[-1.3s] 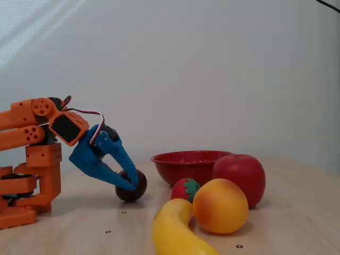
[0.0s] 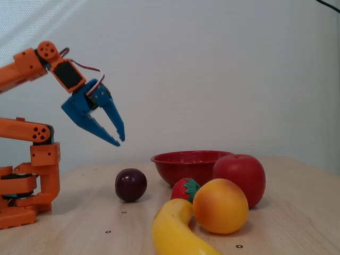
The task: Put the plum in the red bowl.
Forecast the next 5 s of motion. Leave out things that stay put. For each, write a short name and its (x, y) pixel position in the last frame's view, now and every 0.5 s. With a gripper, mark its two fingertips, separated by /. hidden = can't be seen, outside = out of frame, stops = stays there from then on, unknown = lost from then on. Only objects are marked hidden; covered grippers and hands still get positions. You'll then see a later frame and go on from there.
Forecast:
dark purple plum: (131, 185) (131, 185) (131, 185) (131, 185) (134, 184) (138, 184) (140, 184) (140, 184) (146, 162) (160, 116) (175, 125)
blue robot gripper: (119, 145)/(123, 140) (90, 146)/(117, 141) (93, 157)/(135, 156) (110, 167)/(152, 167) (116, 180)/(158, 182) (119, 186)/(162, 188) (121, 187)/(162, 190) (121, 188)/(161, 190) (127, 166)/(166, 167) (145, 125)/(179, 115) (160, 127)/(193, 113)

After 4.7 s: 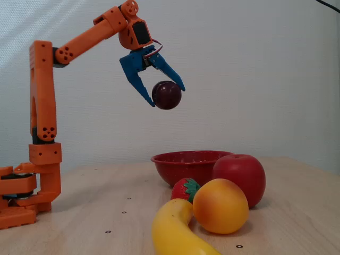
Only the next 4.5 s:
dark purple plum: (166, 95) (181, 145) (186, 169) stops
blue robot gripper: (154, 106)/(184, 90) (165, 141)/(198, 128) (176, 132)/(197, 123) (176, 109)/(180, 106) (160, 116)/(163, 113) (153, 141)/(156, 136) (147, 165)/(149, 160) (141, 182)/(142, 177) (136, 187)/(138, 183) (136, 187)/(138, 183)

